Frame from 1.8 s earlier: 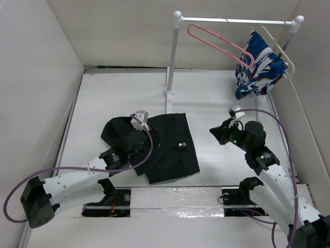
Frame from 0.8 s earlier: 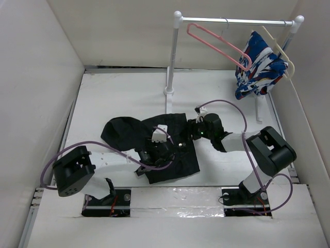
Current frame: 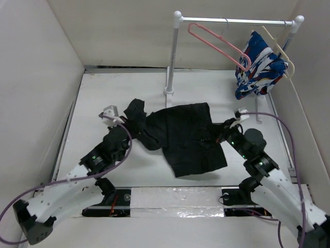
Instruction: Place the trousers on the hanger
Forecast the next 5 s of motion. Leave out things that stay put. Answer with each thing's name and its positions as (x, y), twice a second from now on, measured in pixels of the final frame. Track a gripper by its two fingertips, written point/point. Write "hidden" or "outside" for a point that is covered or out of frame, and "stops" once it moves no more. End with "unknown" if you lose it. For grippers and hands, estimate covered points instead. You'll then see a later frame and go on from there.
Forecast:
black trousers: (181, 136) (172, 135) (182, 139) (186, 129) (187, 124) (188, 126) (191, 127) (194, 128) (197, 131) (190, 137) (184, 143)
robot's left gripper: (135, 121)/(137, 120) (86, 102)/(87, 101) (89, 106)/(91, 104) (79, 84)/(80, 82) (94, 95)/(100, 87) (155, 145)/(165, 143) (156, 145)/(168, 142) (159, 133)/(161, 133) (98, 117)/(99, 116) (64, 140)/(71, 135) (95, 131)/(108, 125)
robot's right gripper: (208, 123)/(208, 123) (232, 128)/(232, 128) (243, 125)/(243, 125) (248, 113)/(248, 113) (240, 110)/(240, 110) (237, 109)/(237, 109) (236, 108)/(236, 108) (239, 108)/(239, 108) (261, 113)/(261, 113) (266, 118)/(266, 118) (260, 111)/(260, 111)

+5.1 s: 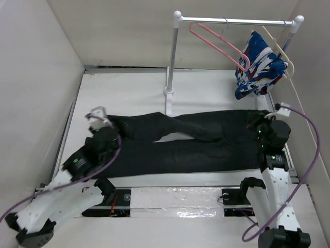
black trousers: (183, 144) (183, 144) (183, 144) (183, 144) (183, 144) (183, 144) (182, 144) (180, 144) (177, 144) stops
robot's left gripper: (114, 129)/(127, 125) (128, 123)/(136, 120) (132, 116)/(140, 114) (130, 119)/(133, 118) (128, 121)/(136, 119) (133, 120)/(140, 119) (133, 120)/(135, 120) (111, 119)/(112, 118) (83, 136)/(89, 123) (95, 125)/(104, 116) (94, 123)/(102, 117)
robot's right gripper: (248, 113)/(248, 113) (205, 128)/(205, 128) (204, 129)/(204, 129) (204, 129)/(205, 129) (203, 129)/(205, 129) (202, 131)/(204, 130) (202, 131)/(204, 130) (203, 131)/(204, 130) (203, 130)/(204, 129) (203, 130)/(203, 130) (202, 131)/(202, 131)

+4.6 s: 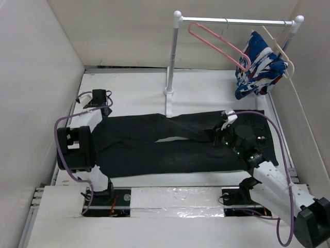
black trousers: (177, 144) (176, 143) (176, 143) (172, 139) (172, 140) (172, 140) (172, 139) (172, 137) stops
robot's left gripper: (95, 124)/(104, 115) (94, 123)/(102, 117) (97, 117)/(98, 117) (91, 93)/(95, 90) (96, 110)/(100, 108) (90, 144)/(97, 137) (96, 142)/(97, 141) (96, 125)/(98, 123) (87, 129)/(90, 125) (81, 159)/(84, 144) (84, 163)/(85, 153)

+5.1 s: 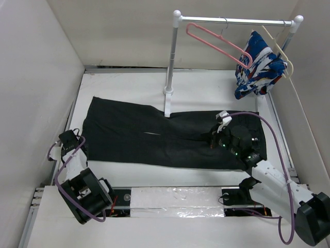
black trousers: (172, 136) (173, 135) (180, 135) (182, 135) (181, 134) (180, 132) (180, 132) (183, 132) (185, 132) (179, 130) (183, 132)
robot's left gripper: (84, 162)/(84, 153) (82, 149)/(83, 147) (92, 125)/(93, 124) (101, 120)/(102, 119) (109, 122)/(110, 122) (112, 123)/(113, 122) (113, 123)/(114, 123) (110, 123)/(111, 122) (106, 120)/(107, 119) (88, 113)/(89, 112) (83, 124)/(84, 123)
robot's right gripper: (199, 135)/(199, 135) (202, 132)/(202, 132) (218, 133)/(218, 133) (220, 143)/(220, 143) (221, 125)/(221, 125) (242, 119)/(248, 123) (254, 143)/(260, 152) (257, 153)/(258, 155) (272, 143)/(272, 143) (286, 136)/(286, 136) (276, 122)/(276, 122)

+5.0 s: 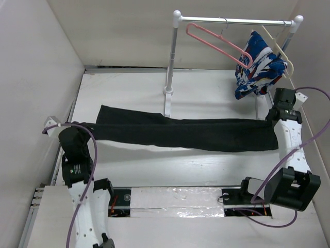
black trousers: (183, 132) (179, 131) (178, 127) (178, 124) (180, 125) (183, 125) (185, 124) (181, 125) (173, 128) (167, 130) (164, 130)
robot's left gripper: (83, 124)/(84, 123) (87, 126)/(88, 125) (94, 109)/(95, 108) (97, 107)/(103, 102) (97, 120)/(106, 110) (106, 141)/(113, 129) (110, 130)/(114, 122) (106, 129)/(107, 127) (93, 140)/(99, 127) (114, 118)/(115, 117) (155, 127)/(156, 126)
robot's right gripper: (276, 123)/(276, 123) (266, 110)/(266, 110) (260, 107)/(260, 107) (254, 102)/(263, 108) (243, 114)/(252, 124) (237, 128)/(247, 134) (232, 134)/(243, 140) (233, 134)/(243, 140) (242, 134)/(251, 144) (250, 129)/(256, 140) (249, 127)/(249, 127)

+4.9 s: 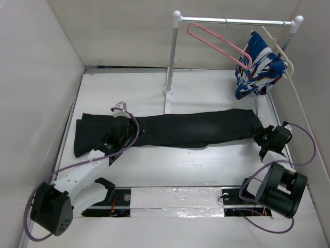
black trousers: (166, 130) (159, 128) (153, 127) (179, 122) (170, 129) (158, 137) (151, 141) stops
robot's left gripper: (144, 124)/(145, 124) (157, 133)/(158, 133) (163, 146)/(164, 146) (195, 146)/(196, 146) (173, 126)/(181, 126) (116, 110)/(121, 107) (121, 120)/(127, 117) (143, 134)/(150, 131) (125, 140)/(130, 135) (136, 128)/(138, 126) (168, 126)/(169, 126)
robot's right gripper: (253, 131)/(253, 131) (225, 125)/(225, 125) (221, 103)/(221, 103) (224, 93)/(224, 93) (186, 90)/(186, 90) (125, 116)/(129, 113) (140, 139)/(140, 138) (185, 135)/(185, 135) (191, 127)/(191, 127) (196, 100)/(197, 99) (236, 50)/(248, 49)

